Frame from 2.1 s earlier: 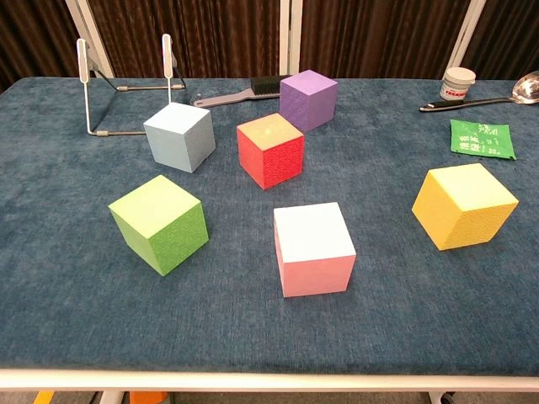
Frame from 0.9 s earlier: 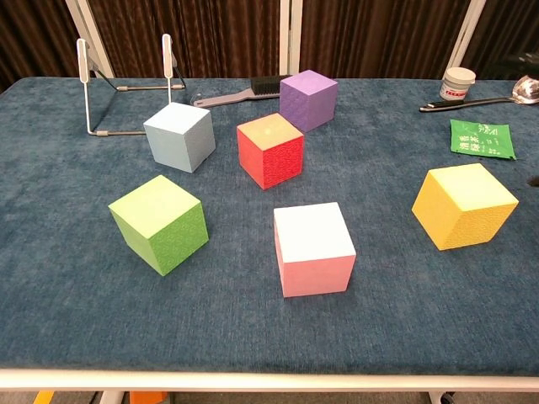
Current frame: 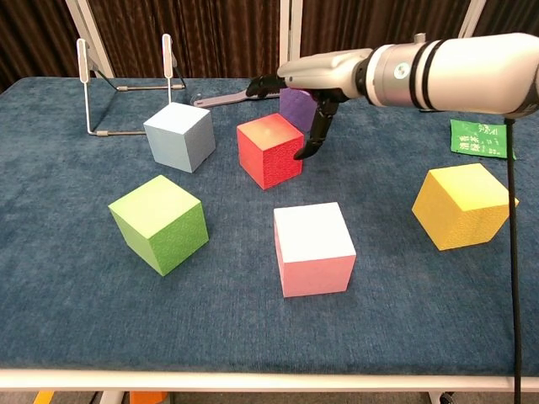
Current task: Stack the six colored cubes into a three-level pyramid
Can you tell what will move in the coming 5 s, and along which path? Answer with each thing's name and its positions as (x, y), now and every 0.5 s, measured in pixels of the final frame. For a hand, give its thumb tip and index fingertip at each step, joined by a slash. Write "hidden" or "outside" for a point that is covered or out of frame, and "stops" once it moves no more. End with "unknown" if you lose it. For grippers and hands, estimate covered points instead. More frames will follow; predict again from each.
red cube: (270, 150) (272, 151) (284, 138) (306, 141) (324, 153) (315, 158) (312, 161) stops
right robot hand: (296, 157)/(248, 93) (281, 167)/(235, 105) (288, 150)/(250, 83) (305, 151)/(279, 84) (318, 162)/(302, 97) (308, 168)/(294, 102) (308, 169)/(290, 102) (320, 155)/(300, 86) (386, 148)/(348, 72) (469, 204)/(402, 125) (487, 217)/(423, 140)

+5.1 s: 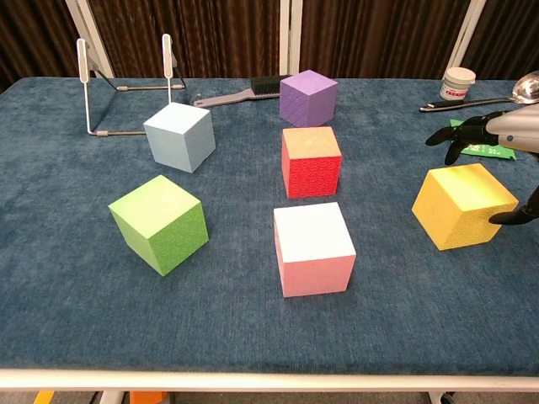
yellow cube: (463, 205) (460, 192) (424, 148) (386, 147) (371, 153) (367, 155) stops
right robot hand: (491, 220)/(427, 143) (478, 201)/(424, 125) (438, 156)/(399, 82) (396, 153)/(360, 86) (378, 159)/(344, 94) (372, 161)/(339, 97) (369, 163)/(336, 100) (371, 168)/(336, 102) (387, 156)/(348, 77) (443, 124)/(412, 37) (537, 118)/(521, 34)

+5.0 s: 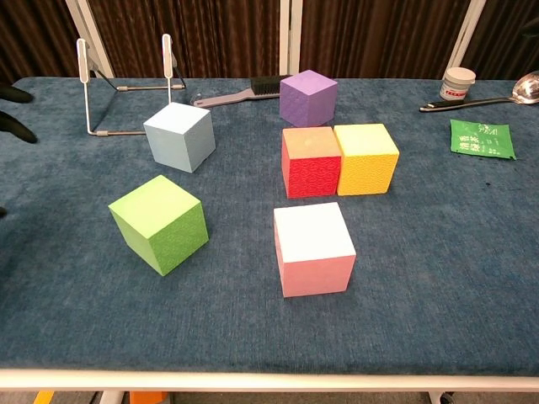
green cube: (161, 223) (161, 223) (161, 223) (161, 223) (161, 223) (161, 224) (162, 215) (158, 201) (153, 207) (156, 209) (159, 208)
left robot hand: (4, 212)/(31, 98) (111, 216)/(119, 127) (144, 227)/(149, 137) (161, 239)/(167, 143) (170, 242)/(174, 148) (174, 244)/(177, 152) (170, 232)/(182, 139) (156, 221)/(186, 127) (134, 225)/(173, 133) (123, 225)/(156, 131) (131, 222)/(156, 130)

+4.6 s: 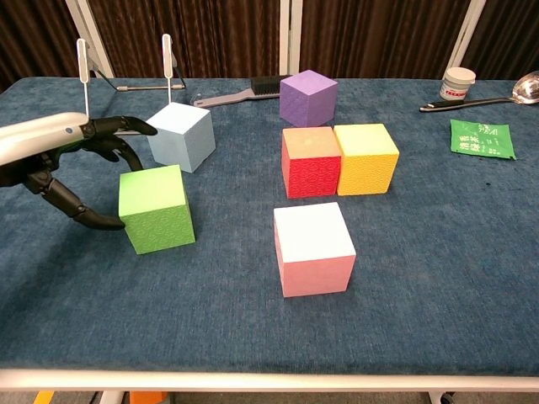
green cube: (156, 209) (160, 208) (163, 208) (160, 210) (161, 203) (168, 194) (200, 178) (227, 170) (233, 164) (237, 163) (249, 165)
left robot hand: (124, 226)/(155, 132) (132, 221)/(157, 130) (139, 221)/(154, 134) (146, 224)/(157, 136) (151, 215)/(160, 130) (161, 205)/(173, 122) (189, 189)/(214, 113) (220, 178)/(243, 112) (227, 173)/(248, 108) (231, 171)/(250, 109) (243, 173)/(263, 111)

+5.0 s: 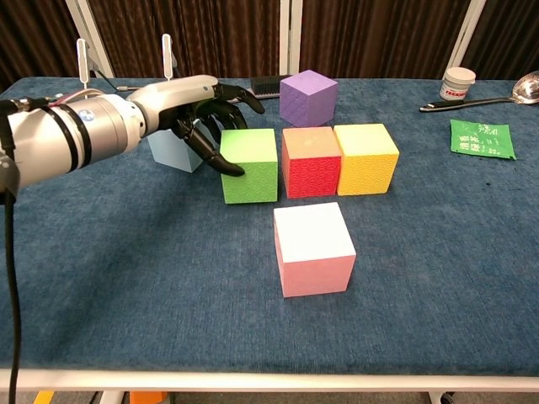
green cube: (249, 165) (253, 167) (255, 165) (259, 163) stops
left robot hand: (243, 173)/(263, 111) (247, 174)/(268, 114) (249, 170)/(268, 113) (253, 167)/(269, 111) (256, 168)/(272, 112) (257, 169)/(272, 112) (256, 167)/(271, 109) (253, 167)/(269, 105) (259, 171)/(274, 108) (259, 170)/(273, 106) (232, 168)/(247, 100)

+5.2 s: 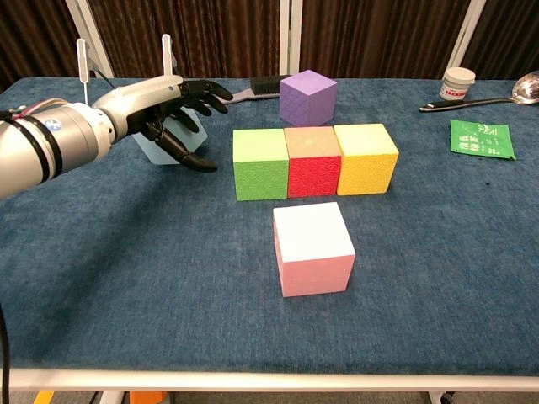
light blue cube: (168, 131) (167, 131) (144, 125) (140, 126) (132, 126) (110, 119) (105, 117) (105, 117) (105, 117) (104, 118) (102, 114)
left robot hand: (215, 167)/(232, 98) (228, 171)/(243, 101) (239, 167)/(250, 99) (228, 164)/(238, 96) (185, 145)/(191, 73) (130, 111)/(125, 36) (95, 109)/(106, 35) (71, 109)/(113, 37) (95, 131)/(143, 69) (97, 136)/(145, 82) (96, 133)/(140, 78)

